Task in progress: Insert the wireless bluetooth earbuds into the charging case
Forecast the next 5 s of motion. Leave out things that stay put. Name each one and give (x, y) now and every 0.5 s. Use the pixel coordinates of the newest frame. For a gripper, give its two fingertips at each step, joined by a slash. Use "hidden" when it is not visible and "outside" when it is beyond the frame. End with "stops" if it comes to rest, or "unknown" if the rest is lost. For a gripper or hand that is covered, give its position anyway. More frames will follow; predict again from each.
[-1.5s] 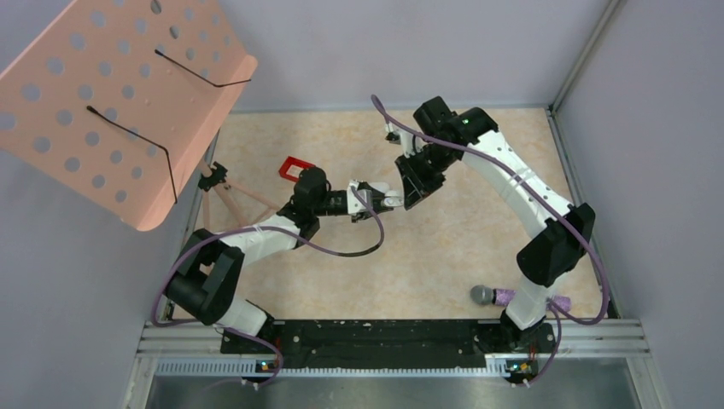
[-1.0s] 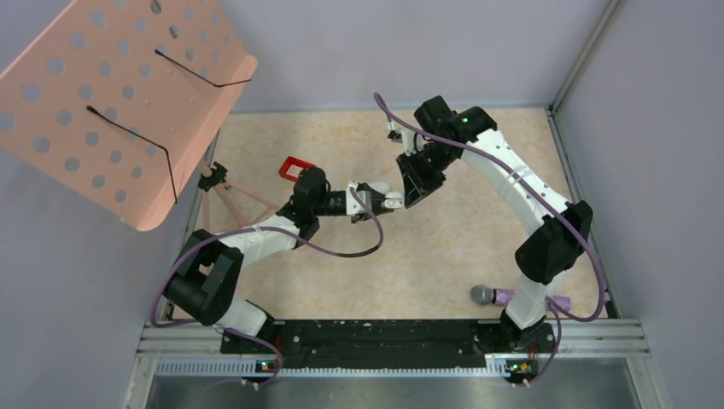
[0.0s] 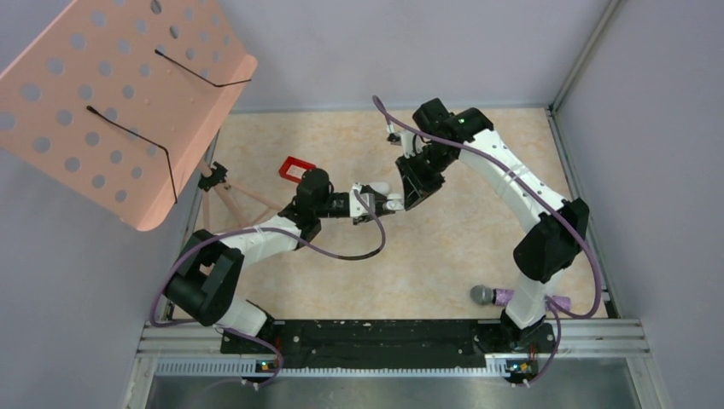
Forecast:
robot's right gripper: (407, 207)/(411, 206) (409, 210)/(413, 208) (409, 211)/(413, 209) (408, 210)/(412, 209) (406, 203)/(410, 201) (406, 200)/(410, 199) (406, 198)/(410, 197) stops

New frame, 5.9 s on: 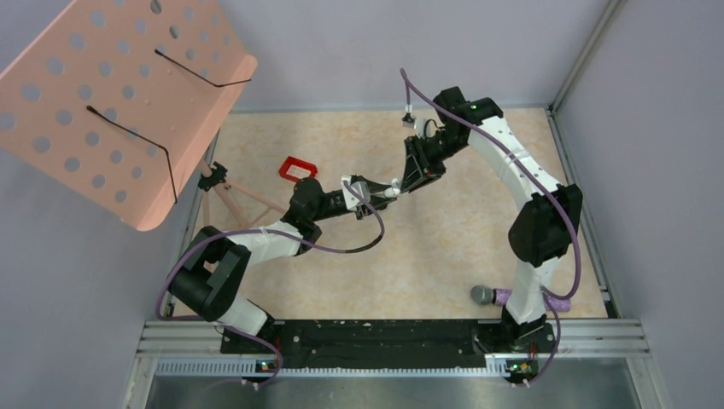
robot's right gripper: (402, 190)/(407, 191) (399, 189)/(409, 189) (402, 180)/(411, 176) (418, 173)/(424, 160) (407, 193)/(411, 176) (407, 188)/(412, 173) (405, 189)/(411, 174) (407, 189)/(413, 173) (405, 187)/(412, 173) (402, 185)/(409, 171) (414, 181)/(421, 167)

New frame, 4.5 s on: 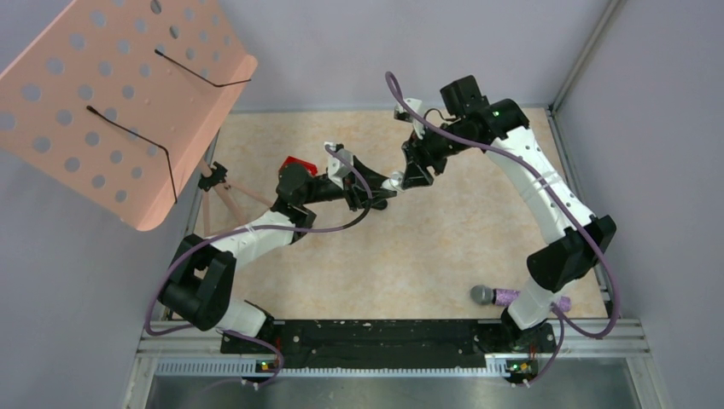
robot's right gripper: (403, 185)/(409, 171) (414, 180)/(422, 166) (409, 191)/(413, 187) (402, 184)/(406, 183) (402, 182)/(407, 181) (403, 181)/(406, 181) (403, 181)/(405, 181) (404, 187)/(406, 183) (405, 194)/(410, 189) (401, 182)/(407, 182) (399, 177)/(405, 176)

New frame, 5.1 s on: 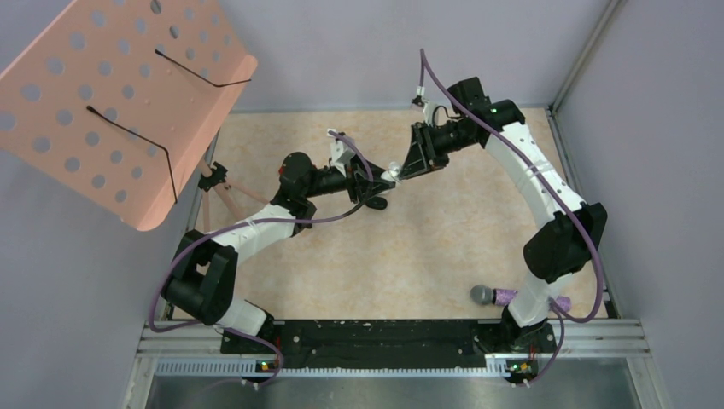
white earbud charging case: (391, 173) (391, 173) (393, 174) (395, 175) (396, 177) (397, 179) (411, 185) (429, 191) (451, 228) hidden hidden
robot's left gripper: (393, 176)/(395, 183) (394, 177)/(395, 184) (395, 177)/(397, 183) (395, 179)/(396, 185) (396, 181)/(395, 188) (397, 182)/(395, 188) (398, 176)/(396, 190) (381, 185)/(384, 203) (351, 188)/(365, 202) (339, 189)/(360, 194) (336, 190)/(358, 193)
robot's right gripper: (400, 177)/(405, 176) (402, 177)/(405, 177) (403, 183)/(409, 179) (408, 175)/(415, 169) (406, 174)/(409, 167) (402, 175)/(403, 172) (404, 172)/(404, 171) (423, 170)/(424, 169) (439, 207)/(439, 206) (446, 226)/(455, 212) (452, 245)/(460, 230)

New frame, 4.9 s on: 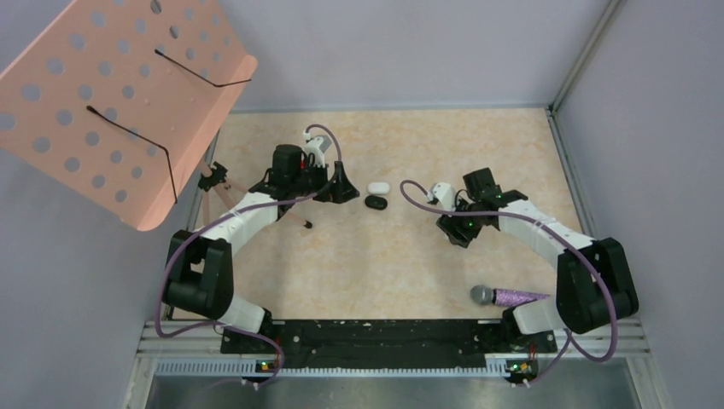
white earbud charging case: hidden hidden hidden (427, 226) (413, 224) (405, 224) (404, 222) (404, 220) (407, 213) (411, 202) (408, 190)
robot's left gripper: (337, 190)/(358, 193) (336, 189)/(358, 191) (340, 187)/(360, 190) (362, 191)/(370, 209) (384, 201)/(379, 228) (400, 204)/(395, 227) (403, 209)/(399, 225) (403, 215)/(400, 223) (404, 209)/(403, 217) (405, 203)/(405, 211) (401, 190)/(403, 195)
robot's right gripper: (452, 241)/(460, 227) (455, 240)/(460, 229) (457, 234)/(458, 232) (434, 227)/(435, 225) (417, 224)/(417, 223) (413, 225)/(413, 223) (410, 221)/(410, 220) (411, 218)/(411, 217) (415, 204)/(416, 201) (421, 181)/(424, 177) (427, 166)/(436, 159)

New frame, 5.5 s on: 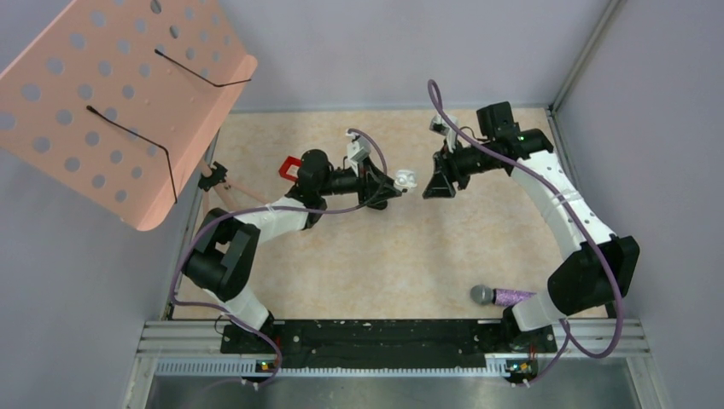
robot's right gripper: (424, 195)/(430, 185) (414, 186)/(418, 176) (411, 183)/(414, 176) (411, 180)/(412, 176) (409, 180)/(410, 176) (407, 182)/(411, 175) (409, 175)/(414, 169) (414, 170)/(419, 166) (421, 166)/(427, 163) (417, 169)/(419, 167) (409, 170)/(413, 167)

